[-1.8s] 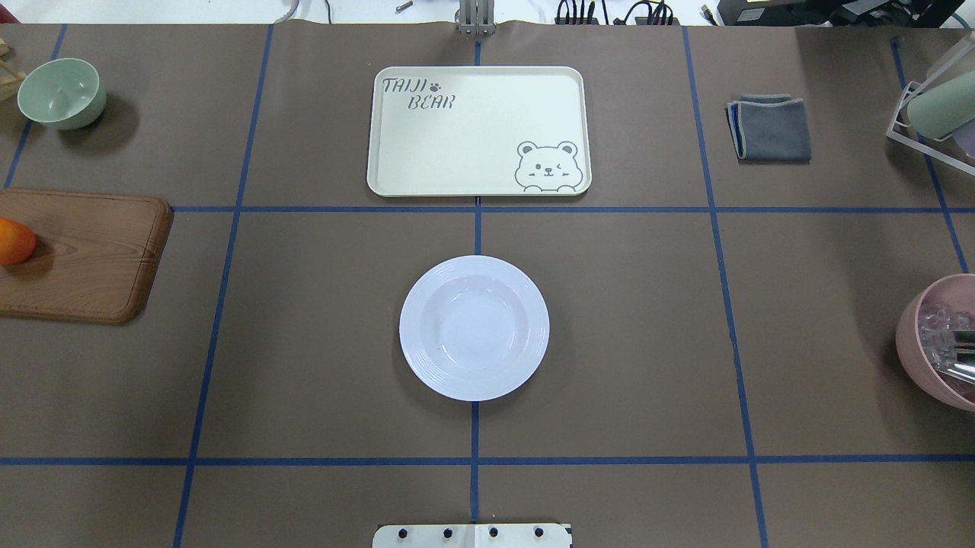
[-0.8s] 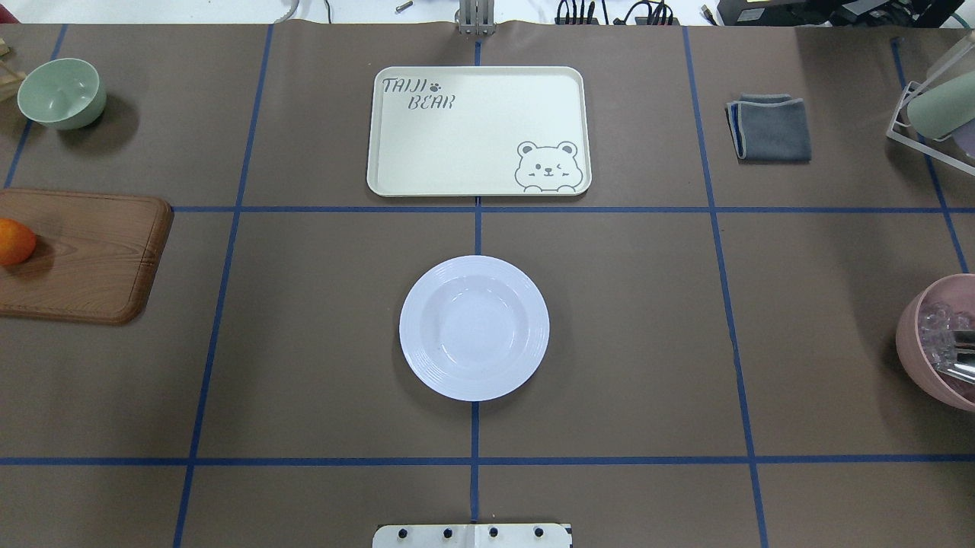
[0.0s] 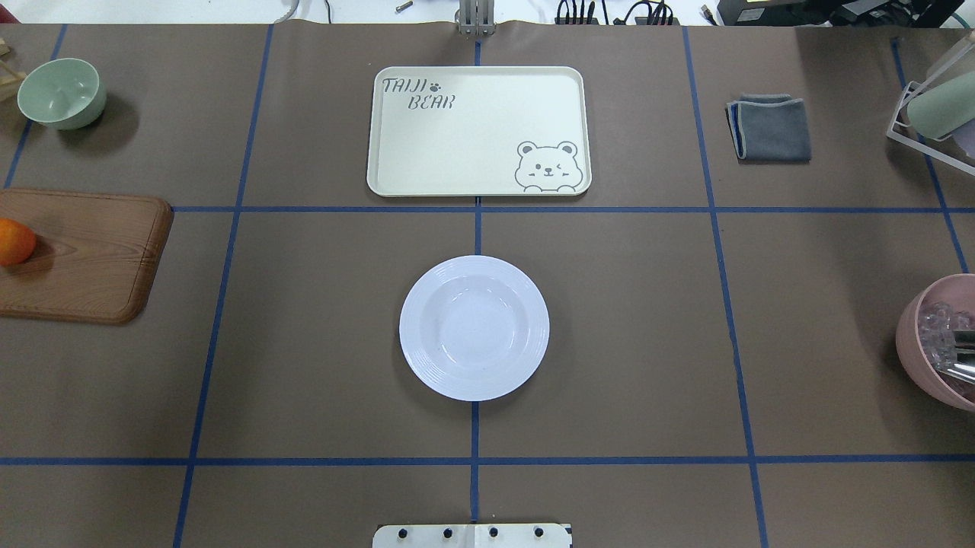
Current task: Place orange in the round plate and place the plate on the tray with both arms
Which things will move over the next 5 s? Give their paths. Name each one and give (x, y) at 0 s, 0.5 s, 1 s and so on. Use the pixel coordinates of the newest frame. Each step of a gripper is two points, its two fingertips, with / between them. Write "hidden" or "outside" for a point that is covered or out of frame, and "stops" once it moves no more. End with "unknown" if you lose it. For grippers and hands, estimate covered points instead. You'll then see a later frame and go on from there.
orange: (11, 242) (11, 242) (11, 242) (11, 242) (11, 242) (11, 242) (11, 242) (11, 243) (14, 244) (72, 198) (241, 230)
robot's left gripper: outside outside outside outside outside/(19, 223) outside/(27, 232) outside/(30, 239) outside/(36, 247) outside/(40, 251) (59, 206)/(101, 205) (227, 217)/(271, 206)
robot's right gripper: outside outside outside outside outside outside outside outside outside outside (901, 235)/(944, 217)

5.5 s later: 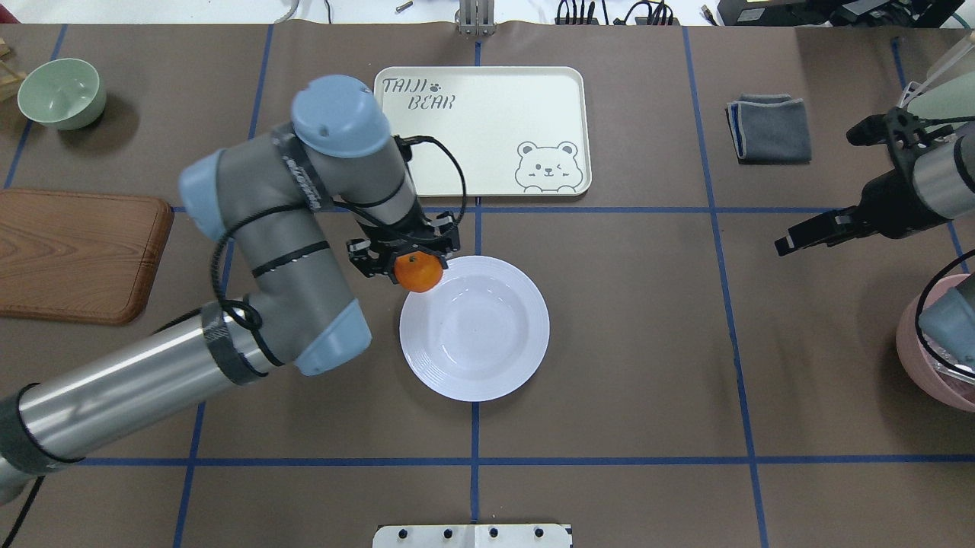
orange: (417, 268) (467, 316) (476, 331) (478, 333) (478, 333) (478, 333) (478, 333) (478, 333) (476, 329) (467, 303) (453, 257)
white round plate: (474, 327) (474, 327) (474, 327) (474, 327) (474, 327) (474, 327) (474, 327) (474, 327) (472, 326) (468, 307) (461, 270)
robot's left gripper: (401, 280)/(444, 267) (450, 328)/(493, 317) (456, 337)/(500, 328) (435, 300)/(492, 285) (351, 243)/(409, 219) (335, 225)/(393, 198) (333, 223)/(391, 195) (333, 221)/(391, 194) (333, 220)/(392, 192) stops
robot's right gripper: (774, 249)/(818, 241) (672, 266)/(720, 263) (604, 290)/(654, 288) (550, 315)/(601, 315) (527, 319)/(577, 329) (520, 298)/(554, 324) (523, 303)/(551, 332) (517, 316)/(542, 340) (514, 333)/(530, 348) (513, 335)/(518, 340) (510, 298)/(511, 301)

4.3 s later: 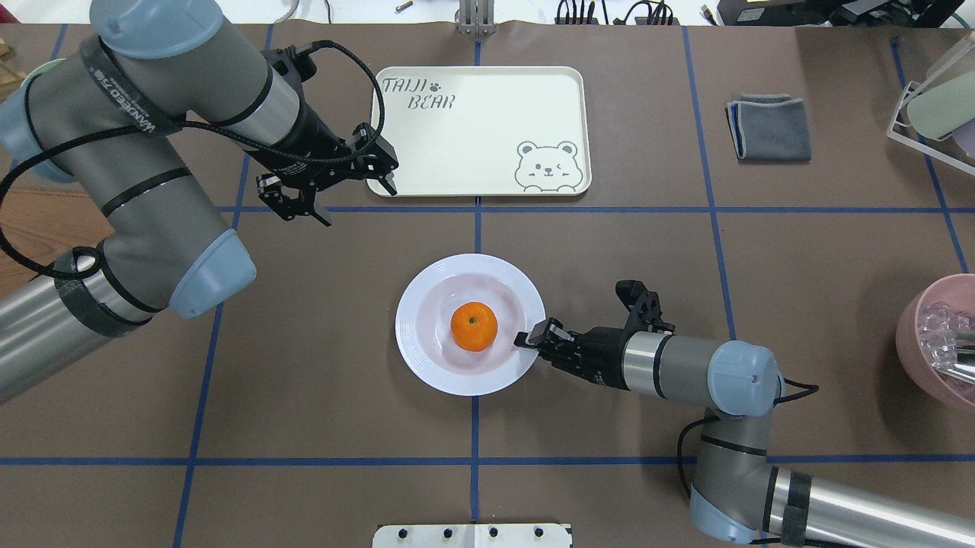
orange: (474, 326) (460, 279) (447, 231) (463, 166) (478, 109) (487, 102) stops
white round plate: (471, 324) (464, 288) (459, 249) (470, 182) (480, 123) stops
robot's left gripper: (334, 220)/(393, 192) (332, 217)/(391, 188) (327, 213)/(386, 184) (316, 218)/(376, 189) (315, 218)/(375, 189) (312, 223)/(372, 194) (312, 225)/(371, 196) (299, 224)/(358, 195) (224, 219)/(284, 196) (96, 211)/(158, 200) outside/(20, 200)
robot's right gripper: (516, 339)/(522, 344) (513, 322)/(515, 325) (505, 268)/(506, 271) (506, 205)/(507, 208) (503, 146)/(504, 149) (503, 132)/(505, 147) (514, 134)/(523, 182) (557, 142)/(577, 188) (718, 80)/(747, 122) (892, 53)/(934, 72) (969, 93)/outside

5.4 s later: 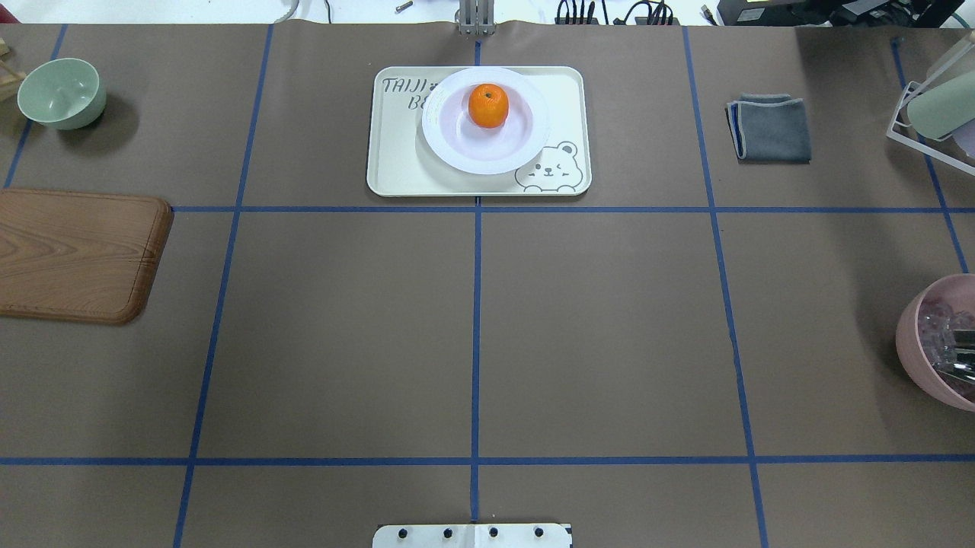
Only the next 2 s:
robot's right gripper: outside (973, 144)/outside (960, 163)/outside (936, 180)/outside (926, 178)/outside

